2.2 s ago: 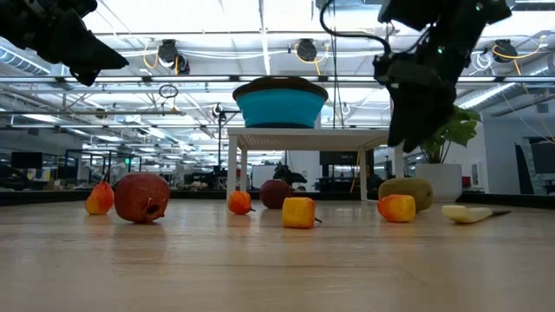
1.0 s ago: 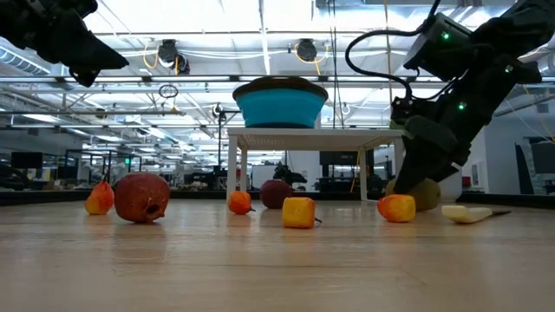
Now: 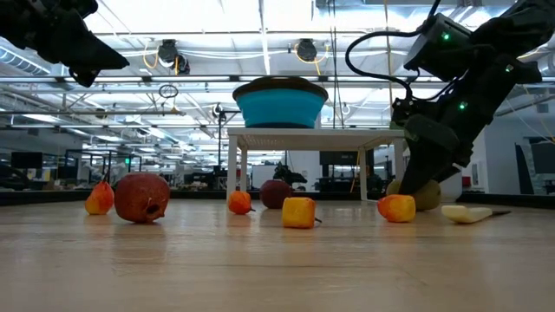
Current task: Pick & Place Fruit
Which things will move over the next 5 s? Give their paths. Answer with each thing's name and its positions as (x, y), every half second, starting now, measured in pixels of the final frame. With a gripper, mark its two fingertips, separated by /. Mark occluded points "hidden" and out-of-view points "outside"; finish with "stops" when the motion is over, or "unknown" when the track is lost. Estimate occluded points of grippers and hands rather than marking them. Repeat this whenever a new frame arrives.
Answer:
brown kiwi: (414, 194) (384, 127) (355, 59) (331, 9) (330, 26) (330, 44) (330, 54) (331, 65) (333, 73) (335, 74) (339, 69)
robot's left gripper: (128, 65)/(127, 64) (128, 64)/(127, 63) (131, 55)/(130, 54) (131, 56)/(130, 54) (137, 44)/(136, 42) (169, 34)/(166, 20) (212, 31)/outside (261, 36)/(275, 10) (296, 55)/(320, 26) (315, 66)/(344, 30) (330, 72)/(358, 33)
robot's right gripper: (402, 203)/(410, 204) (366, 166)/(377, 181) (321, 25)/(319, 56) outside/(320, 25) (322, 11)/(321, 37) (321, 39)/(322, 53) (325, 61)/(324, 67) (330, 96)/(326, 92) (329, 85)/(324, 77) (332, 85)/(326, 76) (334, 82)/(326, 72)

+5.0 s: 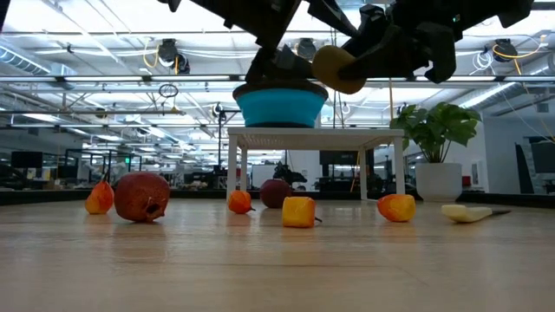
brown kiwi: (339, 69) (339, 69) (342, 67) (341, 68) (336, 70) (332, 73) (335, 16) (304, 55) hidden hidden hidden
robot's left gripper: (330, 72)/(358, 33) (333, 71)/(356, 39) (337, 68)/(352, 46) (336, 72)/(352, 49) (317, 100)/(333, 82) (328, 69)/(343, 52) (330, 11)/outside (302, 51)/(315, 45) (289, 74)/(300, 70) (283, 82)/(293, 79) (286, 81)/(296, 77)
robot's right gripper: (334, 82)/(326, 72) (334, 82)/(326, 72) (334, 80)/(326, 72) (341, 87)/(332, 83) (363, 90)/(350, 87) (408, 84)/(397, 88) (439, 75)/(438, 75) (456, 71)/(456, 71) (469, 78)/(469, 78) (485, 69)/(485, 69) (489, 69)/(489, 69)

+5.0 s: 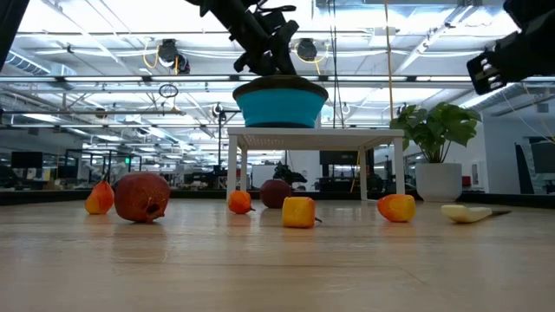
robot's left gripper: (286, 81)/(296, 77) (284, 84)/(294, 82) (284, 96)/(294, 93) (275, 82)/(290, 79) (258, 36)/(274, 17) (231, 16)/outside (181, 23)/outside (105, 69)/(133, 38) (31, 100)/(75, 80) outside outside
robot's right gripper: (489, 69)/(489, 69) (473, 79)/(473, 79) stops

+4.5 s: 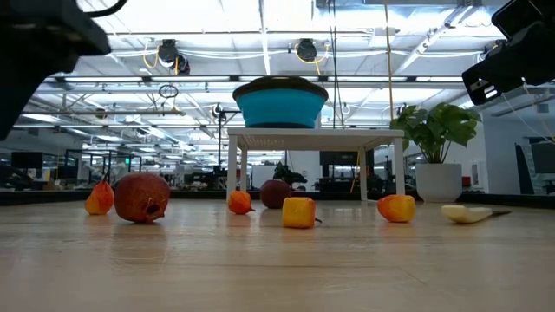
robot's left gripper: outside outside outside outside outside outside outside outside outside/(5, 167) (154, 61)/(170, 38) outside

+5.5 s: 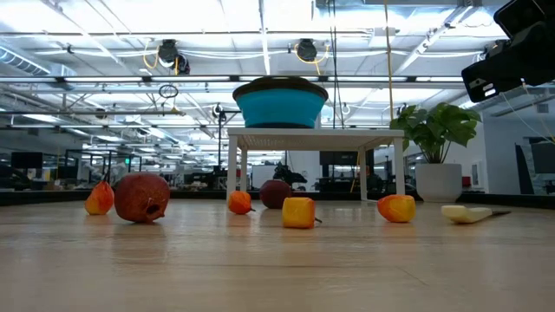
small orange fruit: hidden hidden hidden (255, 29) (259, 41) (266, 59) (268, 72) (264, 76) hidden hidden hidden
robot's left gripper: outside outside outside (262, 17)/outside (254, 44)/(263, 35) (273, 67)/(281, 61) (273, 74)/(281, 68) (268, 80)/(276, 74) (262, 90)/(271, 85) (265, 95)/(274, 91) (265, 102)/(274, 98)

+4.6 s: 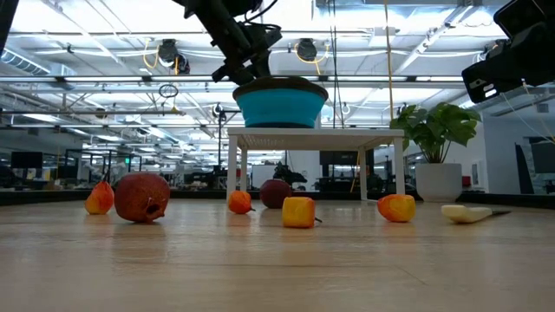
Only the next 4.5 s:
robot's left gripper: (265, 95)/(274, 91) (266, 104)/(275, 100) (264, 105)/(277, 100) (264, 107)/(280, 99) (267, 85)/(284, 74) (273, 27)/(283, 13) outside outside outside (206, 24)/(207, 23)

